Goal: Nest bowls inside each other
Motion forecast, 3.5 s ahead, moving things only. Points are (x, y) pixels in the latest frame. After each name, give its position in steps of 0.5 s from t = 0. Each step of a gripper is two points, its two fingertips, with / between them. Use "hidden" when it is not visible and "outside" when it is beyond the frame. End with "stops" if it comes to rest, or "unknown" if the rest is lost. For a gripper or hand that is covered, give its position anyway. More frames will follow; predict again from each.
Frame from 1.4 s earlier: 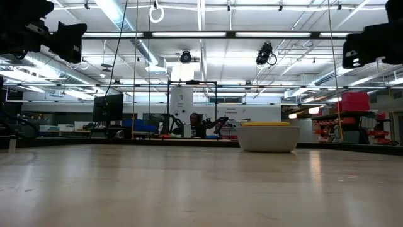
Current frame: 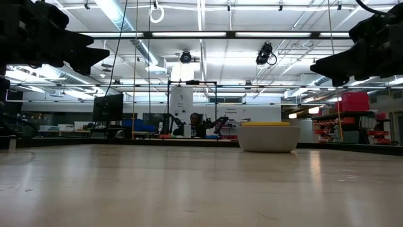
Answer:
robot's left gripper: (109, 54)/(94, 42) (111, 61)/(100, 50) (112, 64)/(101, 54) (112, 61)/(101, 57) stops
robot's right gripper: (317, 66)/(312, 69) (315, 81)/(311, 85) stops

